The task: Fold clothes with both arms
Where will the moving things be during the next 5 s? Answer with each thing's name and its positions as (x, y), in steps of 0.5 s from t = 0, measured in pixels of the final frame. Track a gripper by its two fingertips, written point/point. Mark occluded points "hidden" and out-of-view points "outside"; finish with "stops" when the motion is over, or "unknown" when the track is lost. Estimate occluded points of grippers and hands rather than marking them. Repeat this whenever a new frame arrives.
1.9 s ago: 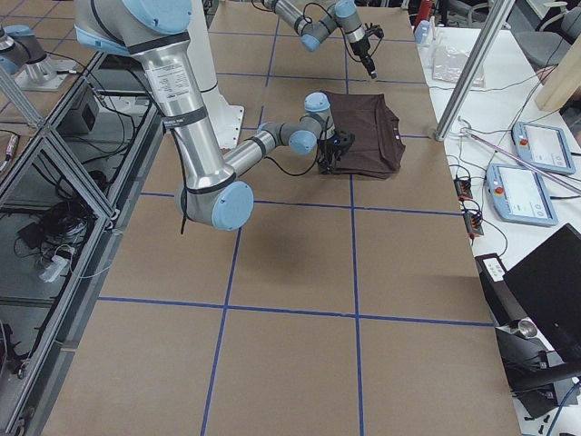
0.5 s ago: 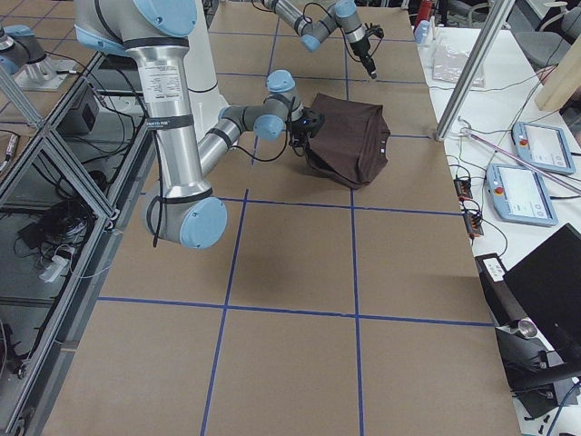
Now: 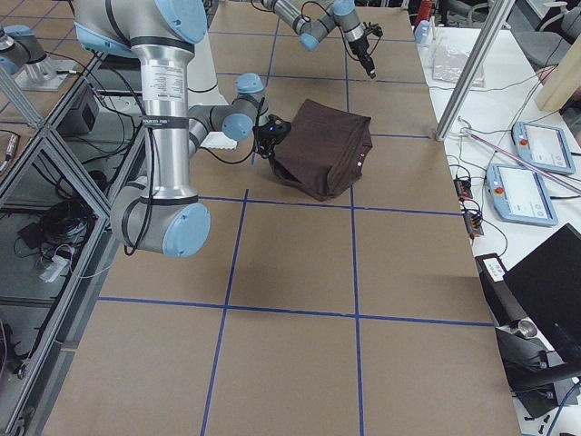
dark brown shirt: (323, 149) (311, 152) (299, 154) (290, 156) (290, 156) (290, 156) (291, 156) (292, 155) (295, 154) (314, 143) (334, 132)
robot's left gripper: (370, 75)/(373, 78) (351, 80)/(354, 82) (324, 90)/(327, 91) (294, 96)/(298, 99) (284, 104)/(288, 108) (286, 105)/(289, 109) (289, 105)/(292, 109) (290, 107)/(292, 110) (298, 104)/(298, 104) (335, 92)/(335, 92) (384, 96)/(384, 96)
robot's right gripper: (276, 155)/(275, 155) (245, 165)/(245, 166) (222, 164)/(217, 170) (242, 149)/(228, 164) (264, 148)/(250, 164) (266, 149)/(251, 165) (266, 150)/(251, 166) (266, 150)/(251, 166) (266, 150)/(251, 165) (267, 143)/(253, 159) (271, 137)/(257, 154)

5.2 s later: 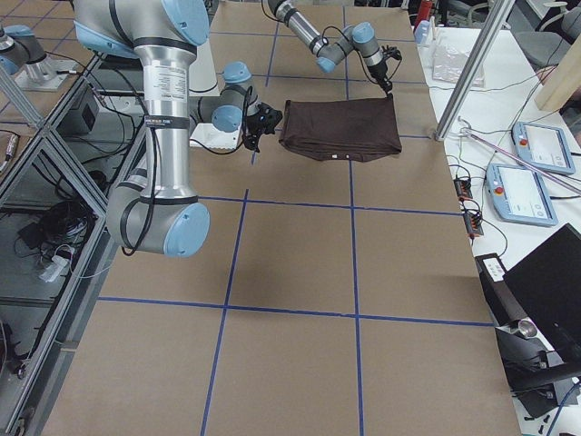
robot's left gripper: (389, 96)/(390, 96) (368, 82)/(371, 84) (363, 80)/(366, 83) stops
robot's right gripper: (274, 133)/(260, 150) (288, 127)/(276, 142) (292, 130)/(287, 145) (294, 139)/(294, 153) (287, 154)/(288, 169) (291, 135)/(285, 150) (293, 135)/(285, 144) (294, 138)/(286, 147) (292, 141)/(287, 148) (290, 144)/(290, 145) (290, 140)/(290, 141)

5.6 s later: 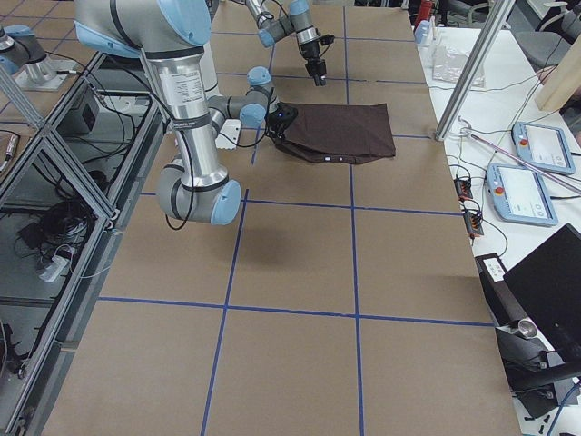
dark brown shirt: (335, 133) (335, 133) (334, 133) (334, 133) (334, 133) (333, 133) (328, 133) (318, 133) (316, 135) (316, 136) (322, 137)
robot's left gripper: (324, 85)/(329, 85) (291, 97)/(297, 98) (284, 103)/(290, 104) (282, 103)/(288, 106) (280, 104)/(285, 106) (281, 105)/(283, 106) (280, 99)/(280, 99) (266, 97)/(266, 97) (257, 88)/(257, 88) (284, 85)/(284, 85) (313, 87)/(313, 88)
robot's right gripper: (283, 140)/(283, 140) (282, 140)/(282, 140) (282, 139)/(281, 140) (282, 138)/(281, 139) (282, 138)/(281, 138) (282, 138)/(281, 138) (280, 139)/(280, 140) (266, 133)/(266, 134) (256, 125)/(256, 126) (286, 123)/(286, 123) (316, 126)/(316, 126)

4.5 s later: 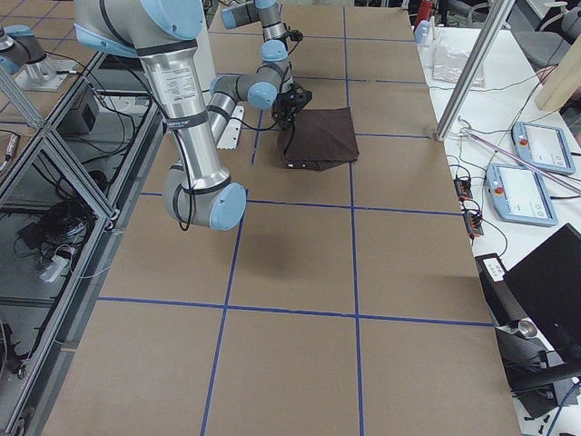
dark brown shirt: (316, 136) (322, 137) (325, 138) (328, 138) stops
robot's left gripper: (285, 85)/(285, 86) (314, 87)/(314, 88) (334, 94)/(334, 95) (357, 95)/(359, 97) (351, 84)/(357, 89) (344, 75)/(347, 80) (335, 84)/(339, 89) (324, 110)/(324, 111) (332, 119)/(332, 119) (370, 112)/(370, 112) (380, 93)/(380, 93)
robot's right gripper: (288, 123)/(287, 123) (317, 126)/(316, 126) (337, 135)/(336, 135) (361, 136)/(358, 141) (370, 129)/(359, 143) (355, 129)/(347, 140) (341, 137)/(341, 137) (344, 155)/(344, 155) (345, 162)/(343, 165) (343, 165)/(342, 168) (346, 167)/(344, 171)

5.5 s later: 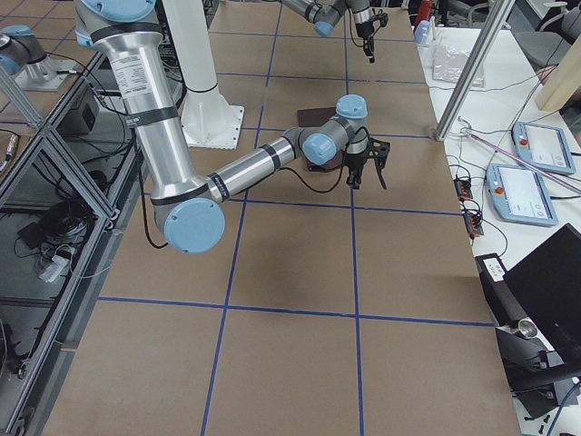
robot's left gripper: (371, 60)/(371, 60) (365, 16)/(365, 16) outside outside outside outside outside outside outside stops
robot's right gripper: (358, 186)/(357, 191) (364, 221)/(363, 231) (354, 241)/(353, 264) (342, 250)/(343, 280) (334, 257)/(336, 287) (332, 257)/(333, 287) (331, 256)/(333, 286) (330, 255)/(332, 284) stops

